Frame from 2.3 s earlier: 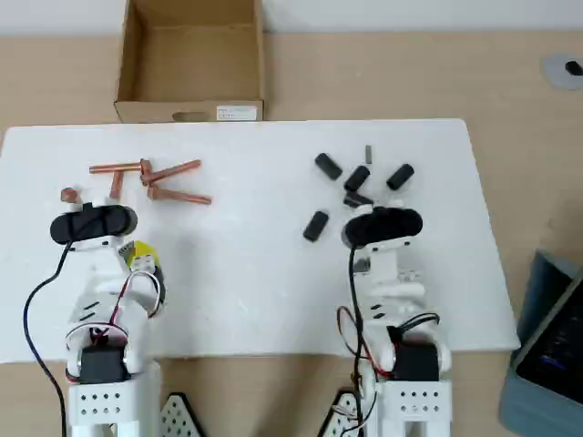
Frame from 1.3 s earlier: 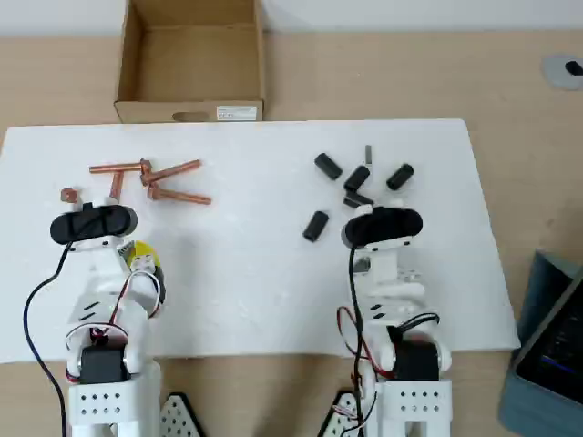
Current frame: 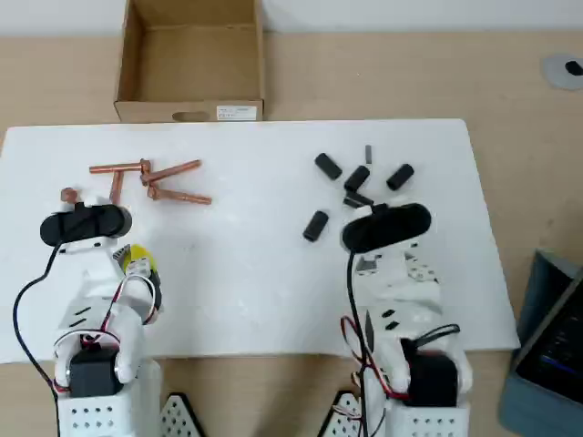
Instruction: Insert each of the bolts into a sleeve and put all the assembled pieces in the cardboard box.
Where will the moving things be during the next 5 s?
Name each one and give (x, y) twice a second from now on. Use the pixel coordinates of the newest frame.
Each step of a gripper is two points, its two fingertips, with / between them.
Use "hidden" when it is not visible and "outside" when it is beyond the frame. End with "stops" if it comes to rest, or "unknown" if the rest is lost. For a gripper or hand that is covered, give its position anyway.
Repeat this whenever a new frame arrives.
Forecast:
left gripper: (125, 238)/(131, 239) (116, 232)/(123, 234) (102, 218)/(112, 223) (80, 208)/(105, 221) (75, 208)/(104, 224) (69, 208)/(103, 228) (69, 208)/(103, 228) (69, 208)/(103, 228) (63, 191)/(99, 210) (60, 199)/(97, 217) (41, 191)/(69, 205)
right gripper: (373, 235)/(381, 234) (382, 193)/(392, 192) (383, 167)/(395, 164) (362, 166)/(383, 157) (345, 171)/(367, 157) (328, 177)/(351, 157) (327, 174)/(341, 160) (326, 171)/(338, 159) (343, 168)/(355, 158) (401, 192)/(414, 186) (423, 206)/(437, 201)

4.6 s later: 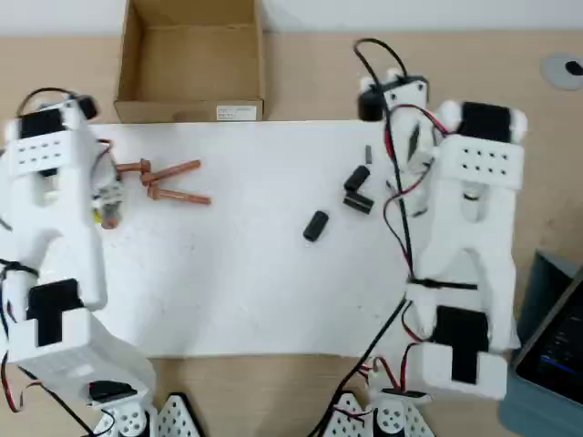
copper bolt: hidden (79, 215) (79, 215) (79, 215) (75, 216) (97, 198) (132, 190) (162, 197) (193, 205) (218, 212) (229, 216)
left gripper: (60, 202)/(97, 220) (36, 188)/(62, 201) (47, 199)/(67, 214) (58, 203)/(70, 208) (60, 202)/(68, 203) (85, 181)/(94, 180) (120, 174)/(131, 172) (150, 184)/(162, 181) (180, 194)/(193, 190) (203, 202)/(218, 198) (212, 205)/(228, 202)
right gripper: (414, 198)/(428, 193) (425, 208)/(439, 203) (425, 208)/(439, 203) (418, 205)/(431, 200) (415, 200)/(429, 195) (419, 204)/(433, 199) (402, 215)/(417, 209) (370, 227)/(385, 220) (338, 238)/(353, 231) (296, 256)/(309, 246) (268, 263)/(282, 248)

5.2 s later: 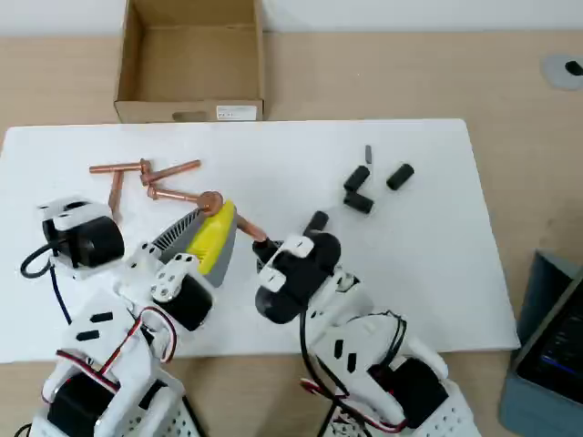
copper bolt: (230, 217) (230, 217) (236, 228) (256, 245) (277, 254) (305, 249) (333, 244) (351, 240) hidden (278, 56) (251, 55)
black sleeve: (271, 253) (270, 253) (269, 253) (271, 255) (278, 260) hidden hidden hidden (326, 145) (290, 64) hidden
left gripper: (212, 206)/(230, 202) (212, 206)/(230, 202) (217, 218)/(234, 213) (239, 235)/(258, 233) (240, 242)/(266, 245) (194, 233)/(213, 235) (149, 224)/(161, 224) (133, 237)/(141, 239) (130, 244)/(138, 246) stops
right gripper: (262, 261)/(278, 244) (262, 261)/(278, 244) (261, 261)/(277, 244) (262, 260)/(276, 242) (270, 259)/(282, 241) (297, 255)/(310, 241) (324, 251)/(338, 241) (340, 234)/(355, 227) (320, 147)/(335, 140) (274, 67)/(289, 61) (241, 72)/(255, 66)

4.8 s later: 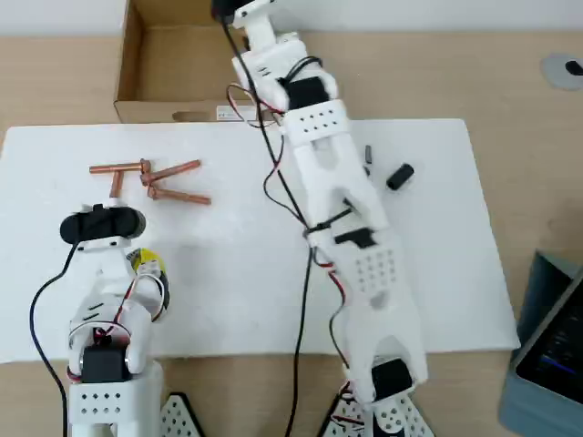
copper bolt: (251, 55) hidden hidden hidden (246, 77) stops
right gripper: (247, 67)/(261, 61) (231, 80)/(245, 73) (230, 83)/(248, 74) (231, 78)/(258, 66) (251, 87)/(277, 73) (275, 99)/(301, 86) (310, 122)/(337, 111) (329, 143)/(357, 136) (335, 159)/(361, 157) (341, 176)/(365, 178) (343, 177)/(360, 179)

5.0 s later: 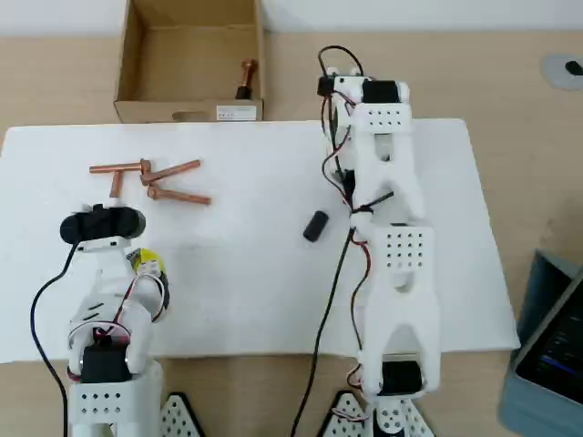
black sleeve: (352, 179) (351, 168) hidden hidden hidden (457, 249) (457, 252) stops
left gripper: (130, 244)/(138, 246) (130, 244)/(138, 246) (130, 244)/(138, 246) (130, 244)/(138, 246) (125, 240)/(132, 242) (125, 216)/(135, 220) (123, 198)/(138, 211) (127, 189)/(143, 209) (136, 189)/(148, 205) (146, 192)/(154, 201) (159, 178)/(164, 186)
right gripper: (343, 177)/(360, 179) (343, 167)/(359, 168) (373, 178)/(389, 179) (404, 189)/(420, 190) (438, 232)/(455, 236) (446, 244)/(462, 249) (449, 252)/(465, 258) stops

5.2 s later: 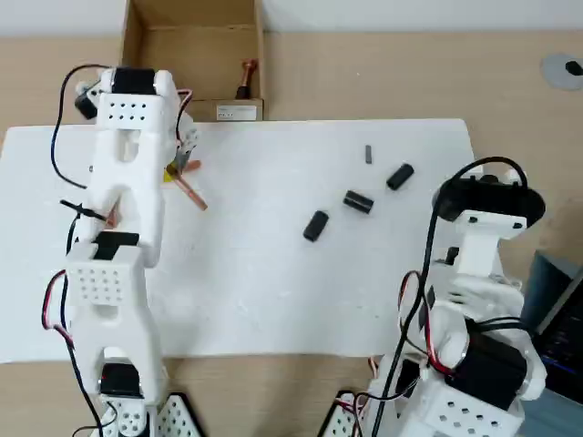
copper bolt: (185, 187) (223, 186) (227, 219) (216, 233) (212, 228) (211, 213) (224, 194) (251, 218) (265, 231) (278, 245) (286, 253)
black sleeve: (455, 254) (456, 245) (415, 227) (368, 228) hidden hidden (290, 250) (284, 242) hidden hidden hidden
left gripper: (164, 171)/(169, 179) (209, 168)/(217, 168) (215, 200)/(224, 200) (207, 213)/(217, 212) (201, 211)/(213, 208) (198, 202)/(211, 197) (204, 184)/(221, 180) (230, 205)/(248, 202) (240, 213)/(259, 221) (250, 222)/(270, 240) (256, 227)/(277, 251)
right gripper: (447, 254)/(464, 259) (448, 247)/(465, 250) (407, 231)/(424, 231) (359, 233)/(376, 229) (336, 244)/(351, 237) (314, 255)/(329, 245) (283, 259)/(297, 244) (275, 251)/(292, 234) stops

